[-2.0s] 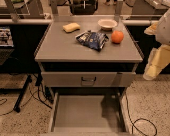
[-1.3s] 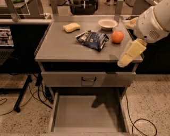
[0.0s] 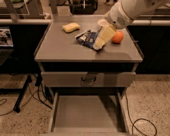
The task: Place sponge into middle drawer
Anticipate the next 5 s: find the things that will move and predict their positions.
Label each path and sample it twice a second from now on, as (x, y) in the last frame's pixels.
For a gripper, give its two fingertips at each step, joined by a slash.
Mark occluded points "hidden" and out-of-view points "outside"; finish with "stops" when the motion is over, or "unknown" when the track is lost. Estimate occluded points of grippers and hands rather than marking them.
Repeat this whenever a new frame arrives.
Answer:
yellow sponge: (71, 27) (71, 27) (71, 27) (71, 27) (71, 27) (71, 27) (71, 27) (71, 27) (71, 27) (71, 30) (70, 32)
robot gripper: (96, 48)/(102, 18) (94, 44)/(101, 20) (92, 40)/(99, 22) (91, 37)/(99, 21) (90, 33)/(99, 19) (88, 30)/(97, 19) (82, 29)/(92, 19) (77, 29)/(86, 19) (73, 29)/(83, 20) (71, 30)/(81, 21) (72, 30)/(81, 21)

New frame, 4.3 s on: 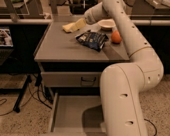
yellow sponge: (71, 27) (70, 32) (70, 32) (70, 32) (70, 32) (70, 33) (69, 34) stops
robot gripper: (71, 30)/(81, 21) (72, 30)/(81, 21) (68, 31)/(78, 22) (65, 33)/(74, 24) (65, 35)/(74, 26) (64, 36)/(72, 27) (63, 37)/(71, 28) (62, 38)/(69, 30) (62, 37)/(67, 31) stops

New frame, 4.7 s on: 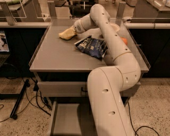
yellow sponge: (67, 35) (68, 33) (72, 32) (77, 31) (81, 32) (83, 33) (83, 34) (85, 44) (87, 51) (89, 58) (92, 68)
robot gripper: (62, 37)/(67, 32) (63, 35)/(67, 30) (67, 34)/(71, 28) (73, 34)/(77, 27) (77, 35)/(80, 27) (79, 36)/(83, 27) (78, 37)/(83, 27) (81, 46)/(88, 36) (82, 54)/(91, 43) (83, 60)/(93, 50) (85, 69)/(97, 60)

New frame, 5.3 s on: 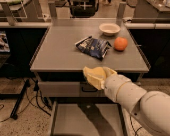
yellow sponge: (95, 76) (99, 84) (101, 90) (103, 94) (104, 97) (107, 102) (107, 105) (106, 108) (107, 113) (108, 115) (108, 117)
robot gripper: (88, 75)/(101, 68) (92, 83)/(105, 78) (95, 88)/(108, 84) (97, 92)/(109, 89) (99, 95)/(110, 94) (102, 100)/(111, 100) (103, 104)/(111, 104) (102, 105)/(109, 106) (103, 110)/(108, 113) (104, 111)/(108, 116) (105, 112)/(108, 118)

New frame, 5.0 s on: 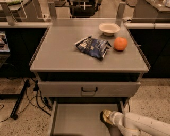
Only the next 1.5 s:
yellow sponge: (108, 117) (108, 117) (108, 120) (108, 122)
robot gripper: (105, 112)/(108, 118) (104, 112)/(107, 119) (101, 110)/(106, 122) (100, 110)/(107, 125)

